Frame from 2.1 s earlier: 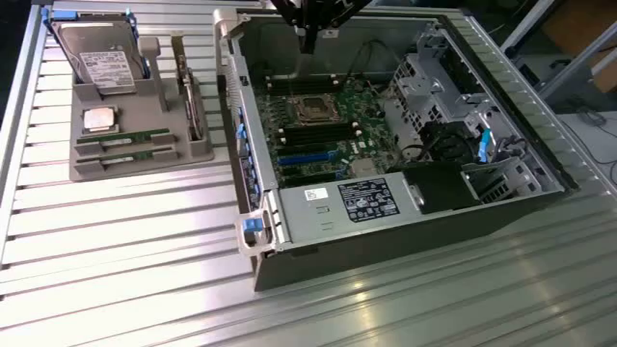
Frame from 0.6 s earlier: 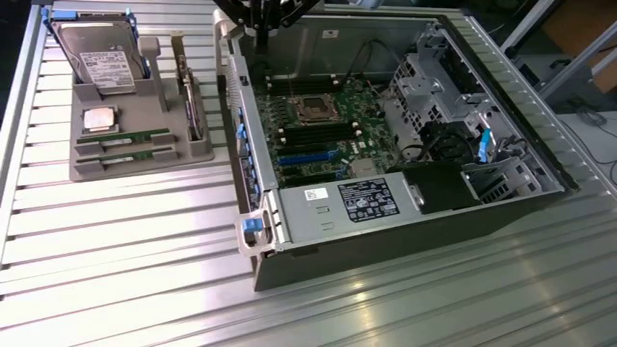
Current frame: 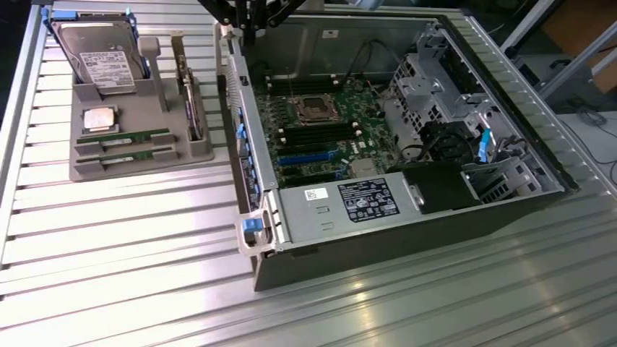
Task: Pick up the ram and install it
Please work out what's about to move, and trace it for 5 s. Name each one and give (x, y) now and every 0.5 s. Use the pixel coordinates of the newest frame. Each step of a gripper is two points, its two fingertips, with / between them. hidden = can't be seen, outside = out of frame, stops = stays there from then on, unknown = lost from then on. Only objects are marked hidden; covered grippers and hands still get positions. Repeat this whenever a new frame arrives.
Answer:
gripper: (232, 119)/(231, 119) (223, 120)/(223, 120) (216, 120)/(216, 120) (209, 121)/(208, 121) (198, 121)/(198, 121) (191, 122)/(191, 122) (179, 123)/(179, 123) (168, 123)/(168, 123) (152, 124)/(152, 124) (141, 125)/(141, 125) (128, 126)/(127, 126)

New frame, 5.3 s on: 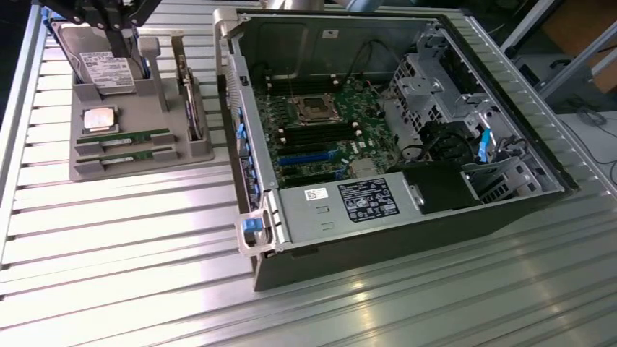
gripper: (119, 127)/(118, 127) (112, 127)/(112, 127) (112, 127)/(111, 127) (112, 127)/(111, 127) (111, 127)/(110, 127) (109, 126)/(109, 127) stops

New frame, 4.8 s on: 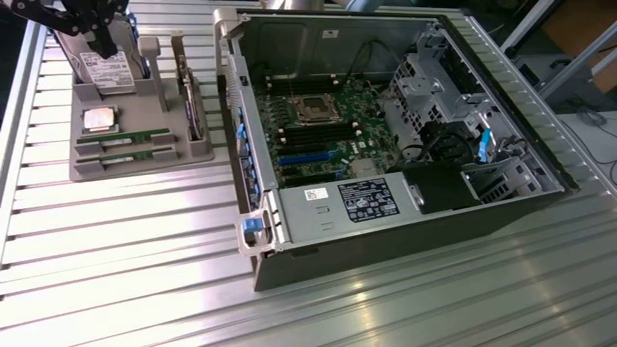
gripper: (105, 127)/(105, 127) (104, 127)/(104, 127) (103, 127)/(102, 128) (102, 128)/(102, 128) (101, 129)/(101, 129) (100, 129)/(100, 129) (99, 130)/(99, 130) (99, 130)/(99, 130) (99, 124)/(100, 136) stops

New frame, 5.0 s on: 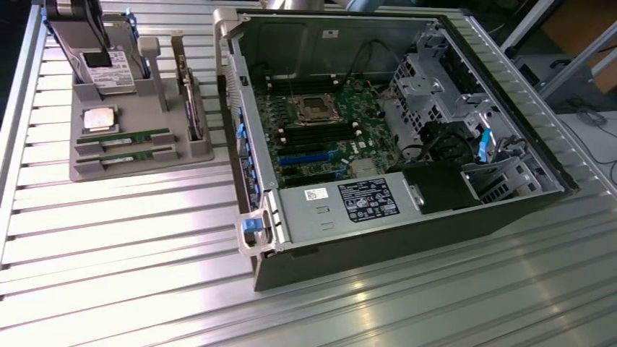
gripper: (99, 123)/(100, 139) (100, 127)/(101, 143) (100, 129)/(101, 145) (101, 132)/(102, 147) (102, 134)/(103, 150) (103, 137)/(104, 153) (104, 139)/(105, 155) (105, 141)/(106, 157) (105, 143)/(107, 158) (107, 145)/(108, 160) (110, 146)/(111, 161)

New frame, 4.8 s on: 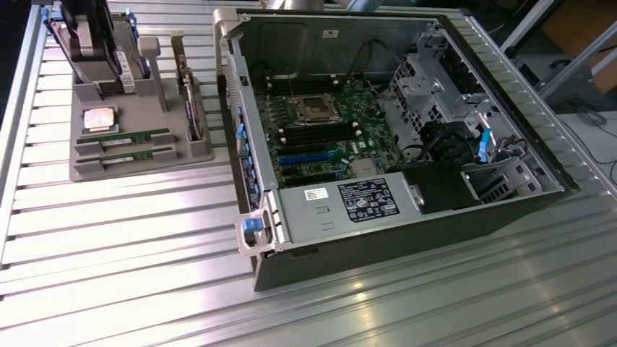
gripper: (109, 145)/(110, 161) (111, 147)/(112, 162) (111, 149)/(113, 164) (113, 153)/(114, 168) (114, 158)/(116, 173) (116, 162)/(118, 177) (117, 165)/(119, 180) (119, 168)/(121, 184) (120, 172)/(122, 187) (121, 176)/(122, 192) (121, 180)/(123, 195)

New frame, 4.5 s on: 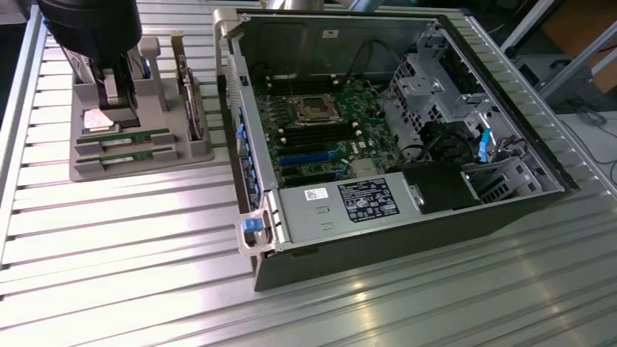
gripper: (121, 176)/(122, 192) (121, 180)/(123, 195) (122, 184)/(124, 199) (123, 187)/(125, 203) (123, 191)/(125, 206) (122, 193)/(124, 208) (122, 196)/(124, 211) (121, 199)/(123, 214) stops

